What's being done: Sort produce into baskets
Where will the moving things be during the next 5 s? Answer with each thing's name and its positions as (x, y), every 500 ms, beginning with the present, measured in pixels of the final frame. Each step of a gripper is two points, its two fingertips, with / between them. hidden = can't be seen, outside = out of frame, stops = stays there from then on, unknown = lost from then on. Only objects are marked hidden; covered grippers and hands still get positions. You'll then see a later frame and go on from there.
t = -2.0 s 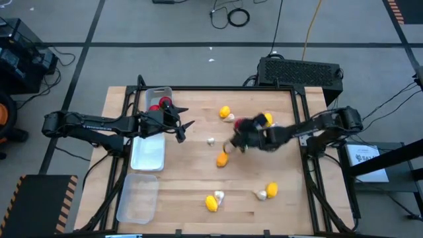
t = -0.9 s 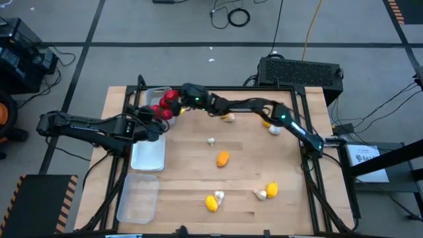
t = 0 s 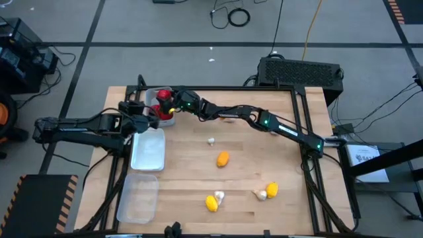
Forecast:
robot's left gripper: (144, 102)/(156, 107) (144, 102)/(156, 107) (145, 103)/(156, 109) (145, 103)/(156, 109) (146, 104)/(157, 110) (147, 104)/(158, 111) (164, 115)/(172, 125) (192, 138)/(195, 150) (217, 147)/(223, 159) (224, 147)/(231, 157) (221, 149)/(229, 159)
robot's right gripper: (157, 97)/(166, 91) (157, 97)/(166, 90) (157, 105)/(165, 98) (156, 108)/(160, 102) (155, 106)/(158, 102) (175, 108)/(178, 103) (217, 128)/(219, 121) (231, 164)/(231, 156) (251, 160)/(255, 153) stops

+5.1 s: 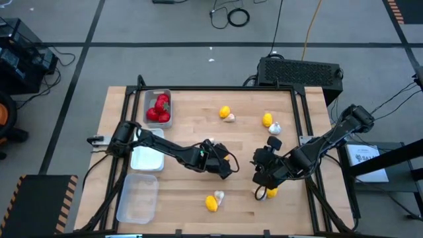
orange-yellow lemon: (225, 158) (225, 159) (225, 158) hidden (189, 134) (177, 137) (161, 140) (152, 141) (153, 141) hidden (149, 153)
robot's left gripper: (221, 149)/(229, 159) (220, 154)/(227, 164) (221, 156)/(226, 165) (218, 151)/(221, 161) (189, 133)/(193, 144) (158, 131)/(164, 140) (144, 140)/(151, 147) (147, 141)/(154, 148) (149, 141)/(156, 148) (146, 140)/(157, 150) (149, 135)/(160, 145)

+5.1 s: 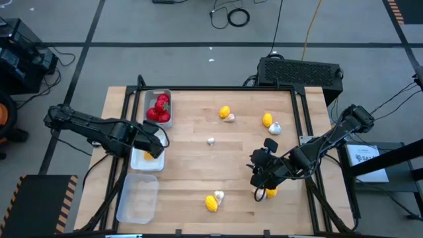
white garlic bulb: (219, 196) (219, 196) (219, 196) (219, 196) (219, 196) (219, 196) (223, 197) (230, 201) stops
robot's left gripper: (151, 133)/(162, 143) (169, 127)/(178, 138) (193, 146)/(198, 161) (206, 177)/(205, 196) (214, 196)/(212, 215) (217, 200)/(212, 217) (217, 198)/(211, 214) (216, 195)/(211, 211) (214, 195)/(210, 209) stops
robot's right gripper: (247, 164)/(250, 157) (246, 164)/(249, 157) (245, 165)/(248, 158) (244, 165)/(247, 158) (244, 166)/(247, 159) (243, 173)/(245, 165) (241, 173)/(243, 166) (239, 168)/(241, 160) stops

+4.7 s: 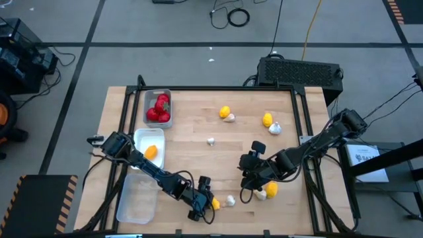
yellow lemon: (214, 203) (214, 203) (209, 196) (203, 188) (182, 168) hidden hidden hidden hidden (147, 139) (147, 139)
robot's left gripper: (214, 197)/(211, 207) (214, 197)/(211, 207) (214, 197)/(211, 207) (208, 189)/(206, 201) (179, 161)/(180, 173) (151, 144)/(156, 154) (139, 140)/(144, 149) (140, 136)/(144, 147) (153, 136)/(158, 150) (195, 130)/(199, 143) (205, 120)/(211, 130)
robot's right gripper: (238, 166)/(240, 159) (238, 166)/(240, 159) (238, 167)/(240, 159) (237, 167)/(240, 160) (235, 168)/(237, 161) (233, 169)/(235, 161) (233, 169)/(235, 161) (233, 169)/(235, 161) (233, 169)/(235, 161) (234, 172)/(236, 164) (244, 185)/(246, 177)

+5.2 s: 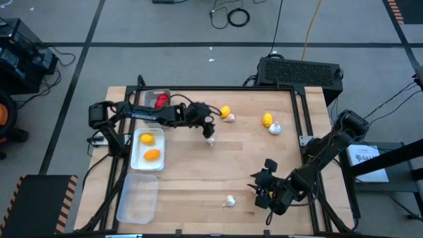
robot's left gripper: (208, 114)/(215, 124) (218, 106)/(227, 112) (219, 104)/(229, 110) (216, 105)/(227, 111) (214, 106)/(224, 112) (213, 106)/(222, 112) (214, 107)/(222, 112) (207, 106)/(214, 113) (172, 114)/(180, 122) (150, 134)/(159, 141) (148, 133)/(159, 143)

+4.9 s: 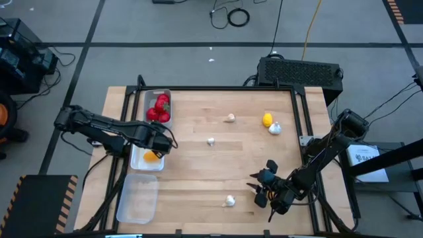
robot's left gripper: (149, 134)/(159, 143) (179, 137)/(186, 149) (216, 153)/(217, 170) (236, 178)/(235, 195) (256, 193)/(253, 211) (255, 189)/(253, 207) (253, 187)/(251, 204) (255, 184)/(254, 200) (257, 174)/(259, 190) (255, 174)/(256, 189) (252, 174)/(253, 189)
robot's right gripper: (247, 183)/(250, 176) (247, 184)/(250, 177) (246, 190)/(249, 183) (246, 191)/(248, 184) (246, 190)/(249, 184) (248, 188)/(250, 182) (255, 193)/(257, 186) (267, 170)/(271, 164) (274, 139)/(280, 136) (274, 121)/(281, 119) (266, 116)/(273, 113)

